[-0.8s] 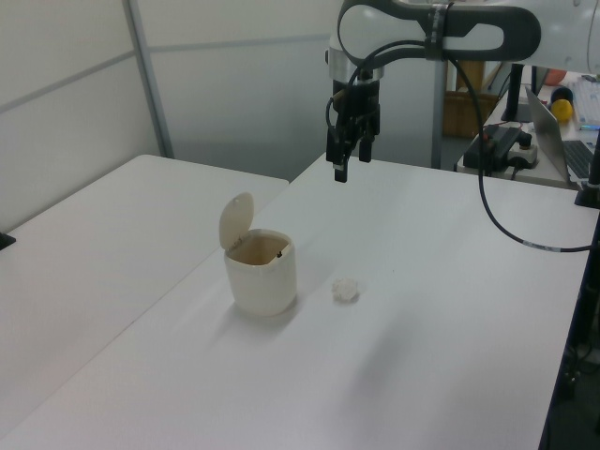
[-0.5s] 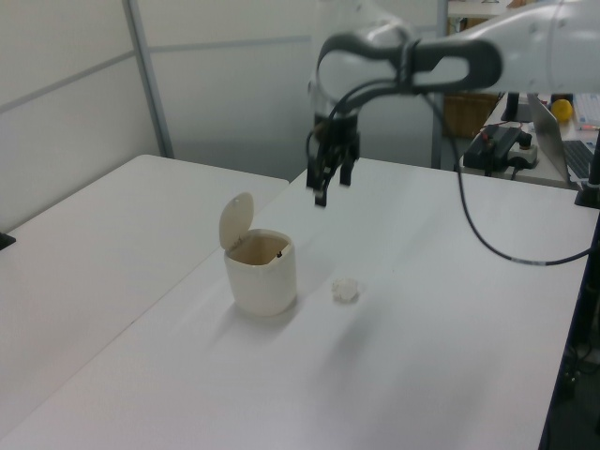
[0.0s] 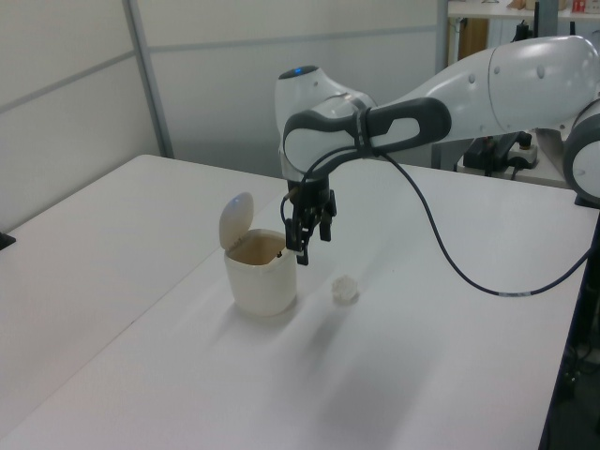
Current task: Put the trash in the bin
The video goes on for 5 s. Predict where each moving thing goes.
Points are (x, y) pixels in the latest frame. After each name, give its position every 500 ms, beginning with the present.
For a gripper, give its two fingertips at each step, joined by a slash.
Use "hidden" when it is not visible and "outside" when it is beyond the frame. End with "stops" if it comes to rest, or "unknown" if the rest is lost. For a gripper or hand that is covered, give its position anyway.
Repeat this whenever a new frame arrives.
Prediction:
crumpled white paper ball: (345, 290) (345, 290) (345, 290) (344, 290) (342, 288) (330, 259) (299, 226) (277, 227) hidden hidden hidden
gripper: (325, 241)/(303, 263) (333, 264)/(313, 288) (346, 265)/(326, 290) (352, 276)/(334, 302) (349, 285)/(340, 299) (335, 264)/(329, 272) (304, 216)/(296, 221) (268, 233)/(253, 239) (280, 219)/(246, 234) (340, 201)/(313, 225) (370, 175)/(346, 198)

